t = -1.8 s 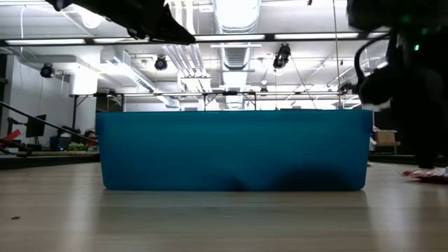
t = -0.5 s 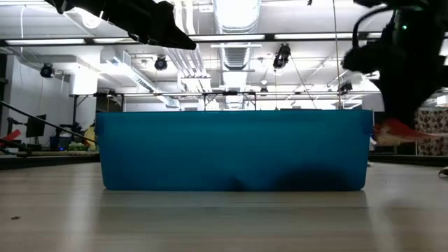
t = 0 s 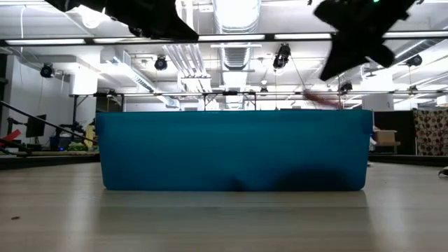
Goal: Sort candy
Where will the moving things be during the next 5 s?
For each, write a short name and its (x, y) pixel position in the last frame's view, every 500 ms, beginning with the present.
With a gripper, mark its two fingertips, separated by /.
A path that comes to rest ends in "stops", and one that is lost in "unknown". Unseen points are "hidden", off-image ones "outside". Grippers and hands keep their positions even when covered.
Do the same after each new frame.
red and white candy packet: hidden hidden hidden hidden (369, 167) (369, 167) (369, 167) (369, 167) (368, 150) (319, 103) hidden
robot's left gripper: (190, 38)/(196, 38) (191, 33)/(197, 33) (190, 38)/(196, 38) (191, 38)/(196, 38) (182, 42)/(185, 43) (174, 51)/(174, 52) (161, 58)/(161, 59) (159, 59)/(160, 59) (159, 60)/(160, 60) (161, 53)/(163, 52) (168, 45)/(170, 43)
robot's right gripper: (322, 79)/(322, 79) (305, 111)/(305, 111) (309, 148)/(310, 148) (332, 171)/(332, 171) (364, 138)/(364, 138) (360, 131)/(362, 132) (354, 146)/(372, 147) (348, 176)/(368, 172) (356, 154)/(357, 154) (317, 101)/(317, 101) (282, 107)/(283, 107)

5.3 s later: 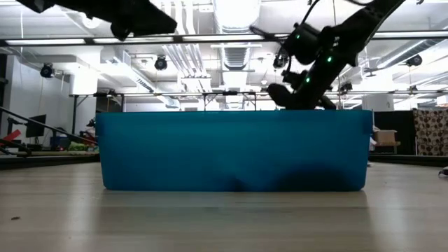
dark wrapped candy: (368, 165) (368, 165) (368, 165) (368, 165) (368, 165) (368, 165) (345, 141) (322, 117) (303, 98) hidden hidden
robot's right gripper: (285, 124)/(285, 124) (278, 126)/(283, 126) (280, 124)/(289, 127) (307, 109)/(316, 109) (357, 141)/(370, 136) (353, 163)/(371, 162) (364, 167)/(368, 167) (346, 138)/(347, 138) (284, 91)/(284, 92) (227, 103)/(228, 104) (217, 119)/(219, 120)

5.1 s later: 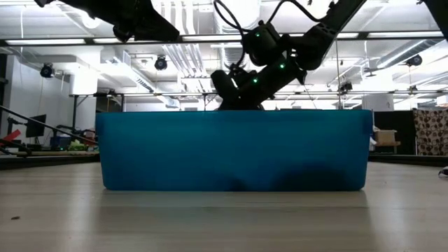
brown and white wrapped candy: (446, 172) (446, 172) (446, 172) (446, 172) (446, 172) (446, 172) (446, 172) (446, 172) (436, 166) (424, 159) (368, 134)
robot's left gripper: (175, 37)/(178, 35) (175, 39)/(177, 36) (175, 39)/(177, 36) (174, 40)/(177, 37) (166, 51)/(169, 51) stops
robot's right gripper: (216, 120)/(217, 121) (215, 124)/(217, 124) (218, 125)/(219, 126) (203, 111)/(207, 112) (221, 90)/(232, 88) (261, 86)/(270, 91) (373, 72)/(386, 74) (440, 109)/outside outside outside (391, 119)/(391, 119)

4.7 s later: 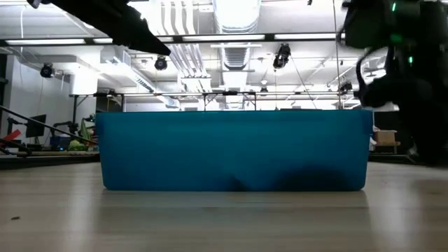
brown and white wrapped candy: (419, 156) (335, 120) (251, 83) hidden hidden hidden hidden hidden hidden hidden hidden
robot's left gripper: (166, 51)/(168, 53) (170, 44)/(172, 46) (178, 45)/(176, 46) (177, 59)/(178, 61) (176, 65)/(177, 67) (177, 64)/(179, 63) (192, 61)/(195, 57) (192, 45)/(193, 40) (191, 47)/(192, 43) (192, 43)/(193, 39) (196, 26)/(198, 23)
robot's right gripper: (432, 161)/(432, 161) (336, 89)/(336, 89) (244, 54)/(244, 54) (222, 101)/(222, 101) (217, 121)/(223, 123) (238, 101)/(245, 105) (327, 76)/(332, 86) outside outside outside (376, 106)/(376, 106)

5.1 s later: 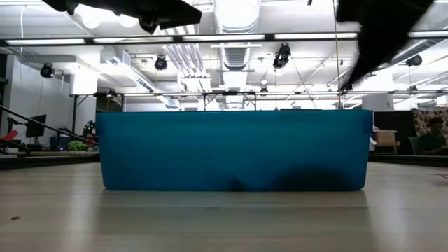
robot's left gripper: (198, 21)/(199, 18) (199, 16)/(201, 12) (210, 25)/(213, 21) (205, 21)/(207, 16) (190, 8)/(189, 2) (185, 8)/(183, 2) (184, 18)/(182, 12) (176, 13)/(172, 6) (171, 8)/outside (177, 5)/outside (179, 1)/outside
robot's right gripper: (347, 88)/(347, 88) (327, 35)/(327, 35) outside outside outside outside outside (381, 113)/(381, 113) (349, 96)/(349, 96) (437, 112)/(436, 112) (446, 115)/outside

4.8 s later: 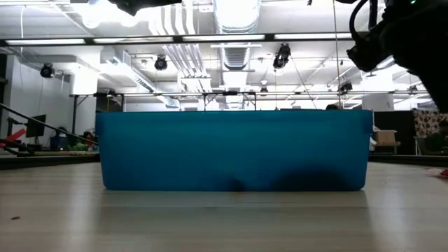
red and white candy packet: (445, 173) (444, 173) (443, 173) (426, 172) (403, 170) (399, 170) (399, 170) (401, 168) (399, 165) (391, 162) (367, 139)
robot's left gripper: outside (178, 4)/outside (178, 4)/outside (178, 7)/(177, 2) (175, 7)/(173, 3) (161, 7)/(160, 3) (158, 5)/(158, 3) (163, 19)/(165, 19) (163, 23)/(165, 22) (165, 31)/(167, 31) (167, 36)/(169, 36)
robot's right gripper: outside outside outside (438, 190)/(438, 190) (369, 122)/(369, 122) (372, 119)/(372, 119) (403, 146)/(410, 144) (377, 168)/(392, 162) (379, 179)/(385, 175) (372, 165)/(372, 165) (355, 137)/(355, 137)

